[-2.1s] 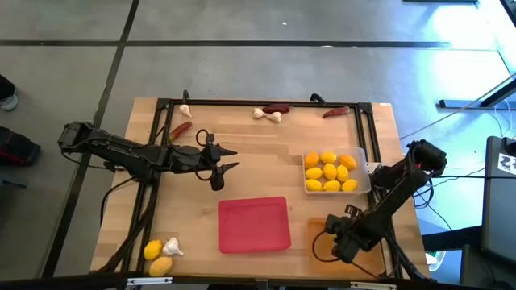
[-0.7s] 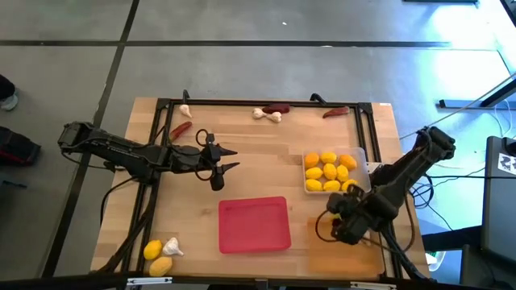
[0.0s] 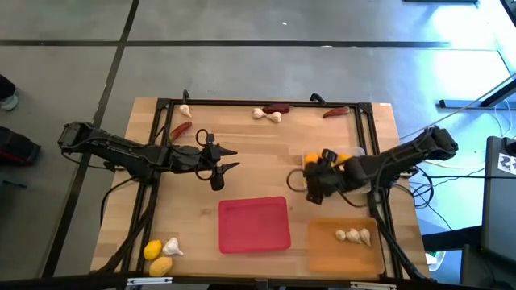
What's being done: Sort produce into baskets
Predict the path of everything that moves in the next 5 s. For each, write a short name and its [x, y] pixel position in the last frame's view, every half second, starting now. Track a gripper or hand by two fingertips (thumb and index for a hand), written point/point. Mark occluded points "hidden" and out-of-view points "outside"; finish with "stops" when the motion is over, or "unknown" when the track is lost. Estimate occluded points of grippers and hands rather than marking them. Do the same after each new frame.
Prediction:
white garlic bulb: [274, 117] [274, 117] [274, 117] [274, 117] [274, 117] [273, 117] [272, 117] [271, 116] [276, 131] [282, 146] [289, 161]
robot's right gripper: [306, 181]/[311, 169] [288, 148]/[294, 136] [276, 128]/[289, 116] [271, 122]/[284, 113] [269, 118]/[282, 111] [269, 121]/[281, 114] [271, 122]/[279, 116] [270, 120]/[275, 117] [269, 126]/[273, 121] [281, 143]/[285, 136] [289, 166]/[292, 159]

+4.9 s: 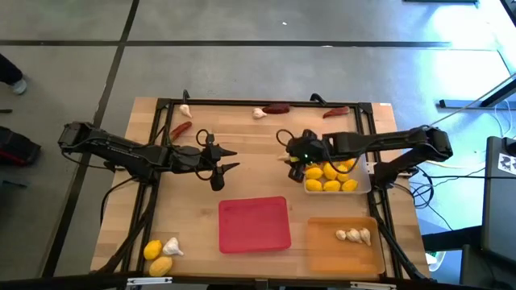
white garlic bulb: [286, 158] [302, 173] [318, 187] [335, 202] [334, 215] [334, 228] stops
robot's left gripper: [237, 154]/[239, 163] [237, 155]/[239, 164] [237, 155]/[239, 164] [237, 155]/[239, 164] [237, 155]/[239, 164] [237, 155]/[239, 163] [237, 155]/[239, 163] [237, 155]/[239, 163] [237, 155]/[239, 164] [237, 155]/[239, 163] [238, 141]/[241, 153]
robot's right gripper: [286, 161]/[289, 153] [302, 180]/[304, 172] [318, 198]/[320, 190] [336, 207]/[340, 199] [352, 221]/[357, 213] [342, 235]/[346, 229] [332, 235]/[335, 228] [335, 237]/[340, 226] [327, 228]/[333, 212] [314, 211]/[319, 194] [305, 209]/[308, 192]

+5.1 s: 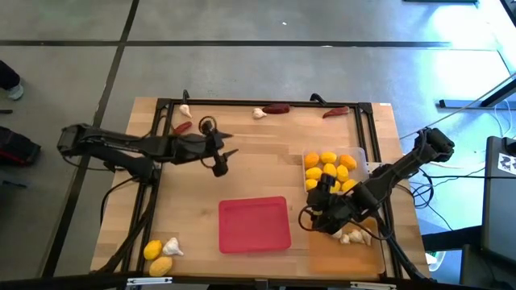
red chili pepper: [180, 130] hidden hidden hidden [181, 133] [181, 134] [196, 140] [215, 148] [227, 166] [235, 190] [243, 209]
robot's left gripper: [234, 136]/[238, 149] [204, 119]/[214, 130] [187, 126]/[197, 134] [178, 128]/[187, 136] [178, 126]/[186, 134] [182, 131]/[187, 135] [188, 130]/[191, 134] [211, 140]/[214, 144] [237, 168]/[237, 173] [244, 201]/[243, 207] [245, 208]/[244, 214]

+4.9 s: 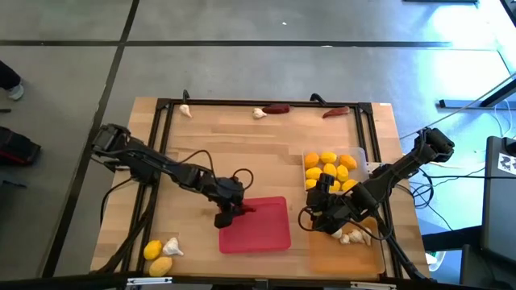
red chili pepper: [242, 209] [245, 198] [245, 179] [244, 179] [242, 182] stops
pink tray: [254, 225] [252, 216] [252, 199] [251, 194] stops
robot's left gripper: [245, 208]/[244, 214] [248, 197]/[247, 203] [248, 178]/[250, 183] [245, 176]/[246, 181] [244, 176]/[245, 185] [242, 171]/[242, 181] [240, 170]/[240, 181] [240, 158]/[241, 168] [240, 148]/[242, 158] stops
robot's right gripper: [304, 209]/[307, 192] [304, 209]/[307, 192] [303, 209]/[307, 193] [303, 209]/[307, 193] [304, 213]/[307, 197] [301, 208]/[305, 191] [293, 174]/[300, 160] [311, 149]/[315, 134] [328, 128]/[331, 113] [332, 124]/[335, 110] [337, 119]/[340, 106]

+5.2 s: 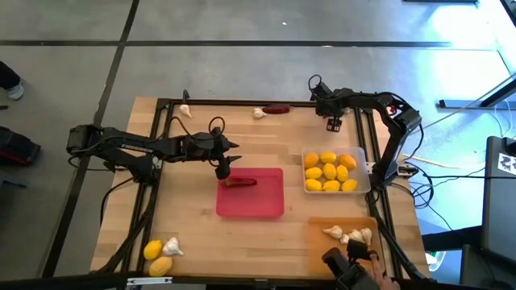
red chili pepper: [337, 112] [336, 114] [335, 115] hidden [295, 126] [285, 146] [274, 172] [272, 178] [272, 179] [272, 181] [269, 184]
human hand: [370, 273]/[373, 255] [368, 275]/[371, 259] [364, 277]/[369, 264] [356, 278]/[365, 271] outside outside outside outside outside outside outside
robot's left gripper: [239, 147]/[241, 157] [239, 147]/[241, 157] [239, 147]/[241, 156] [239, 147]/[241, 156] [239, 147]/[241, 156] [240, 152]/[242, 161] [241, 166]/[242, 176] [241, 173]/[241, 183] stops
robot's right gripper: [337, 120]/[340, 107] [336, 118]/[338, 112] [336, 117]/[338, 112] [326, 111]/[328, 106] [297, 124]/[299, 119] [283, 149]/[283, 143] [269, 176]/[269, 170] [265, 186]/[265, 180] [268, 187]/[268, 181] stops

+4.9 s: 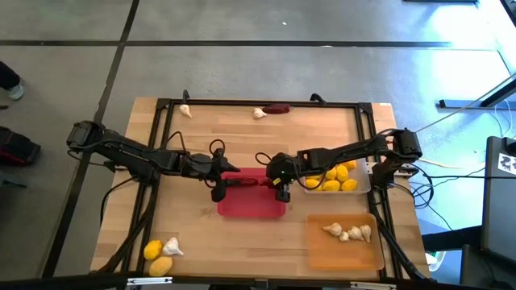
red chili pepper: [272, 181] [256, 193] [256, 191] [255, 189] stops
human hand: outside outside outside outside outside [310, 287]/[313, 274] [307, 277]/[309, 262] [302, 263]/[305, 248] [299, 254]/[302, 241] [297, 252]/[302, 243] [294, 256]/[301, 249]
robot's left gripper: [241, 172]/[241, 182] [241, 172]/[241, 182] [241, 172]/[241, 182] [240, 172]/[241, 182] [241, 169]/[241, 180] [241, 153]/[243, 163] [242, 139]/[244, 149] [240, 134]/[243, 144] stops
robot's right gripper: [270, 187]/[271, 181] [270, 189]/[271, 179] [272, 183]/[272, 173] [283, 149]/[285, 140] [284, 138]/[288, 123] [283, 128]/[285, 115] [282, 115]/[286, 103] [278, 110]/[282, 98] [279, 112]/[282, 100] stops

